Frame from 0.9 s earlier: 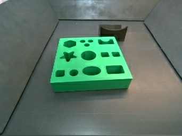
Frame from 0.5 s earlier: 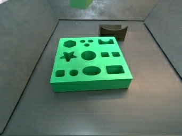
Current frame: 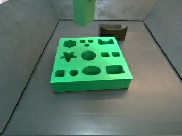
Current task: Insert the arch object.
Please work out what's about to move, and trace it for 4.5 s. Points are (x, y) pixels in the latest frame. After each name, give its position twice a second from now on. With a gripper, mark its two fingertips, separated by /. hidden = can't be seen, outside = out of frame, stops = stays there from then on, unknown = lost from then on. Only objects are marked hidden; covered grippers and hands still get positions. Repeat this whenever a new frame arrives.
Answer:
green arch peg: (84, 12) (87, 22) (90, 29) (94, 29) (99, 30) (105, 30) (110, 30) (114, 31) (111, 36) (109, 39)
robot gripper: outside outside (94, 28)/(86, 25) (96, 29)/(92, 26) (101, 29)/(98, 26) (105, 30)/(104, 26) (110, 30)/(110, 27) (114, 31)/(113, 28) (111, 38)/(110, 34) (109, 42)/(108, 38)

